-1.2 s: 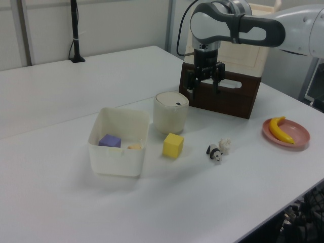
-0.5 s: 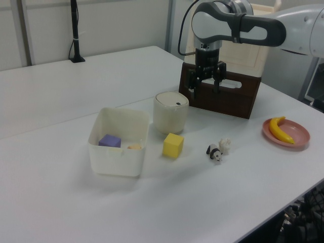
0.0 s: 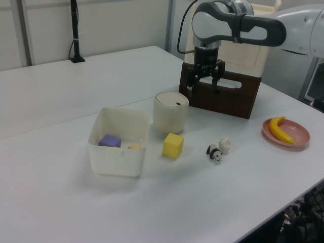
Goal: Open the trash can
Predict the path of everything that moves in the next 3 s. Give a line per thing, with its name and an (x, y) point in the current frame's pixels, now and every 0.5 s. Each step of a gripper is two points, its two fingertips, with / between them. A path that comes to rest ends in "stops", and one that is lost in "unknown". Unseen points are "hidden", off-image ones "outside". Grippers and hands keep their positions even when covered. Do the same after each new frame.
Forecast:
cream trash can lid: (171, 99) (171, 99) (171, 99) (171, 99) (171, 96) (168, 86) (167, 83)
gripper: (213, 90)/(192, 95) (201, 92)/(189, 95) (180, 98)/(179, 98) (173, 104)/(173, 104) (173, 98)/(173, 98) (197, 91)/(194, 91) (210, 85)/(193, 89)

